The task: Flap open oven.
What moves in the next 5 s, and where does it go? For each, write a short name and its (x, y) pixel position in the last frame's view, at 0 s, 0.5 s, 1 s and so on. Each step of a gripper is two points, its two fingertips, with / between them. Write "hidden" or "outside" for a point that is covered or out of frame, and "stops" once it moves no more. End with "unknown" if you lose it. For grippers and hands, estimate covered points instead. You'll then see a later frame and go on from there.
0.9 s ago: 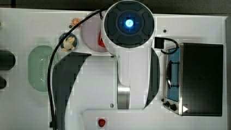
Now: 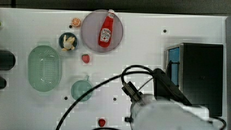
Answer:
blue oven door with black handle: (173, 74) (173, 74) (173, 74) (173, 74) (173, 74) (173, 74) (173, 74) (171, 74) (158, 73) (153, 73) (153, 73)
gripper: (143, 106)/(132, 92) (141, 99)/(135, 92) (164, 88)/(157, 84) (185, 78)/(178, 77) (182, 76)/(176, 76) (178, 79)/(172, 79) (178, 77)/(172, 77) (170, 75)/(164, 75) (150, 73)/(145, 73) (139, 75)/(136, 76) (139, 73)/(136, 74)

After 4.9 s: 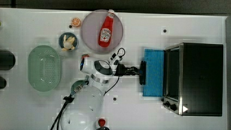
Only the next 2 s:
gripper: (139, 73)/(136, 74) (136, 71)/(132, 71) (125, 60)/(121, 58) (126, 54)/(122, 50) (125, 63)/(121, 58)

